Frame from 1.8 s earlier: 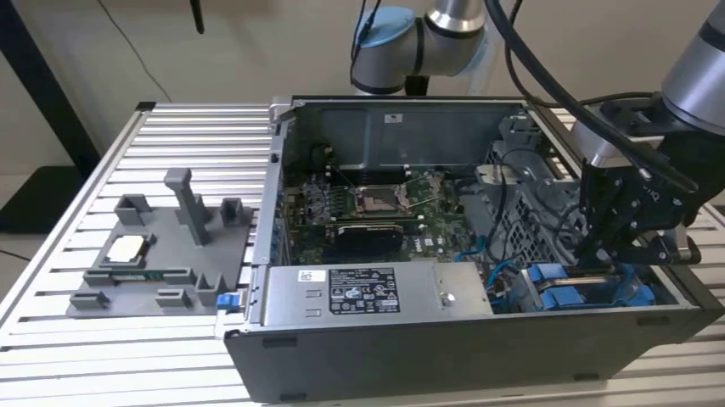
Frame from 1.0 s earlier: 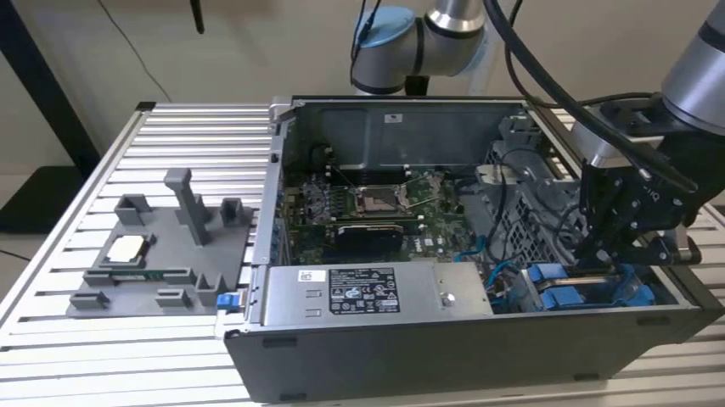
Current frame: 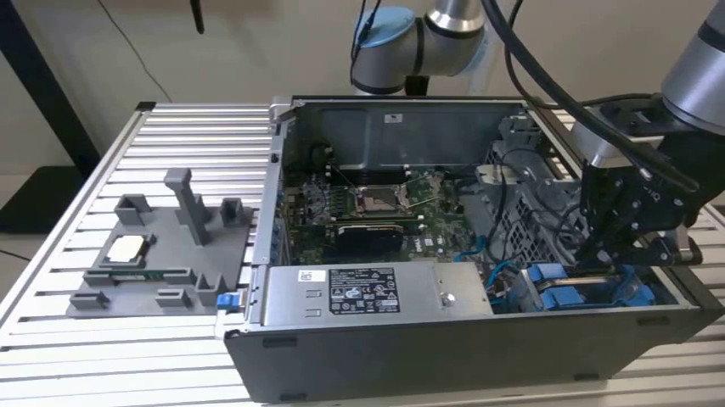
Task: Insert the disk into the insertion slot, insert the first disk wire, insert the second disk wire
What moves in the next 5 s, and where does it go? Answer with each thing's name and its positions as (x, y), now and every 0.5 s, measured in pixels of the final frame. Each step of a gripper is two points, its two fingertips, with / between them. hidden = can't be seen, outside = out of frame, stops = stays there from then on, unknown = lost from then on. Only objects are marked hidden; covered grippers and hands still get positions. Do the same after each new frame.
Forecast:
gripper: (587, 260)/(590, 264) (587, 260)/(590, 265) (587, 257)/(590, 261) (582, 249)/(585, 253) (575, 241)/(578, 246) (567, 226)/(576, 243) (562, 213)/(570, 230) (566, 204)/(573, 220) (574, 199)/(581, 216) (588, 202)/(596, 219) (599, 209)/(607, 226)

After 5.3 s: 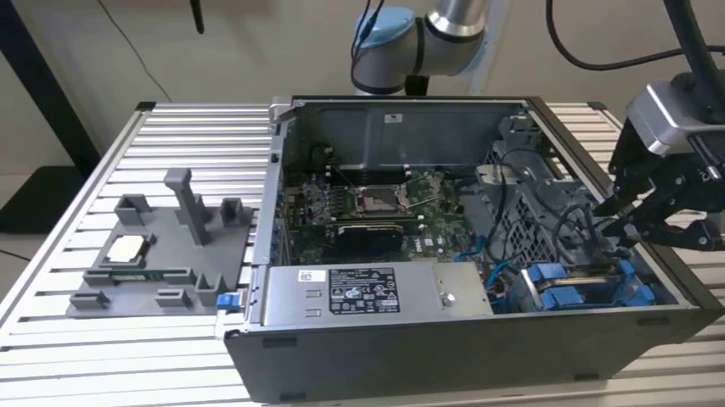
gripper: (603, 214)/(612, 232) (611, 222)/(620, 241) (615, 223)/(623, 241) (620, 223)/(628, 242) (621, 228)/(629, 246) (622, 233)/(627, 246) (623, 235)/(626, 245) (623, 237)/(625, 242) (625, 235)/(626, 237) (630, 241)/(630, 242) (637, 251)/(637, 252)

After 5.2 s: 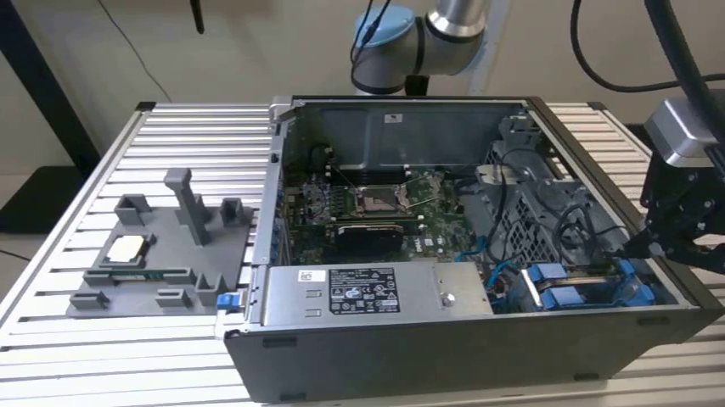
gripper: (637, 251)/(638, 252) (636, 244)/(642, 258) (637, 241)/(643, 254) (640, 236)/(647, 250) (639, 235)/(645, 249) (634, 224)/(639, 238) (638, 225)/(643, 239) (639, 227)/(643, 241) (639, 231)/(644, 245) (638, 235)/(642, 248) (640, 237)/(643, 251)

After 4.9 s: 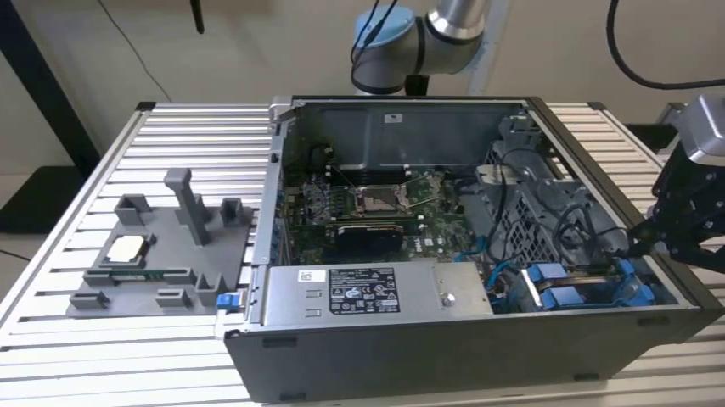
gripper: (639, 236)/(643, 250) (642, 242)/(646, 255) (645, 244)/(649, 258) (643, 247)/(647, 261) (640, 251)/(643, 264) (639, 252)/(642, 265) (638, 253)/(641, 266) (637, 252)/(639, 261) (636, 251)/(637, 256) (638, 246)/(639, 252) (629, 242)/(629, 248)

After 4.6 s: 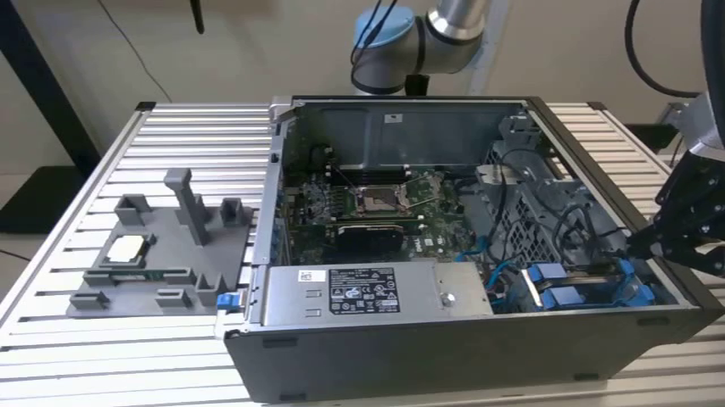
thin black disk cable: (598, 237) (592, 233) (585, 228) (579, 223) (574, 222) (570, 221) (565, 220) (562, 221) (560, 223) (558, 224) (555, 226)
gripper: (638, 245)/(639, 251) (626, 241)/(627, 247) (617, 232)/(618, 238) (608, 221)/(609, 227) (602, 212)/(603, 218) (593, 206)/(593, 211) (585, 209)/(585, 214) (587, 219)/(588, 225) (587, 225)/(588, 230) (582, 228)/(584, 233) (578, 229)/(580, 235)

